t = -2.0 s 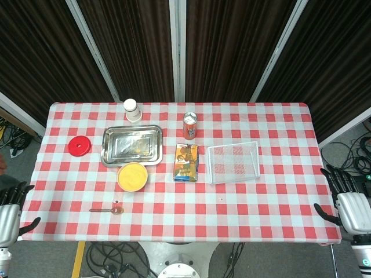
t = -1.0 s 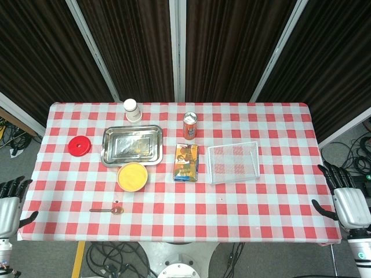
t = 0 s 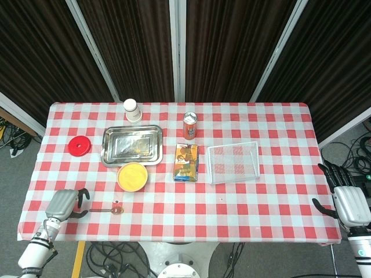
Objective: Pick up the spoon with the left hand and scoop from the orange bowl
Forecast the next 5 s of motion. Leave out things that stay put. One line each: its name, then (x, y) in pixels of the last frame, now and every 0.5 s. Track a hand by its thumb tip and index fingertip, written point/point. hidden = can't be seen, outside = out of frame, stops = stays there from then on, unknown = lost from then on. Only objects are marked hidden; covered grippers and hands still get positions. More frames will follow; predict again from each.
clear plastic spoon: (107, 210) (107, 210) (107, 211) (105, 208) (102, 191) (115, 174) (122, 172) stops
left robot hand: (88, 211)/(89, 199) (99, 213)/(99, 204) (101, 212)/(101, 206) (98, 208)/(99, 204) (94, 191)/(95, 186) (106, 173)/(108, 169) (114, 170)/(116, 165) stops
right robot hand: (313, 199)/(318, 164) (314, 199)/(320, 164) (315, 199)/(320, 164) (315, 199)/(320, 164) (317, 198)/(322, 162) (320, 195)/(326, 159) (321, 195)/(327, 159) (325, 192)/(333, 156) stops

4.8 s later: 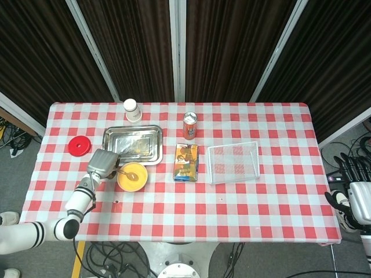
left robot hand: (116, 171)/(118, 165) (114, 169)/(116, 163) (118, 166)/(121, 161) (123, 167)/(127, 162) (126, 171)/(130, 165) (122, 170)/(125, 166) (114, 166)/(117, 162) (123, 169)/(127, 165) (126, 173)/(131, 167) (117, 171)/(120, 165) (114, 168)/(118, 162)

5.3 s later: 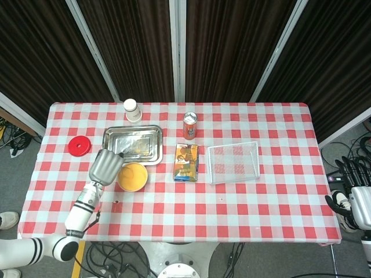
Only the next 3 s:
clear plastic spoon: (122, 169) (125, 172) (125, 171) (125, 167) (125, 154) (128, 148) (131, 149)
left robot hand: (118, 167)/(122, 162) (126, 166)/(130, 160) (126, 166)/(131, 160) (121, 164)/(125, 159) (115, 154)/(117, 149) (116, 147)/(117, 142) (111, 146)/(112, 134)

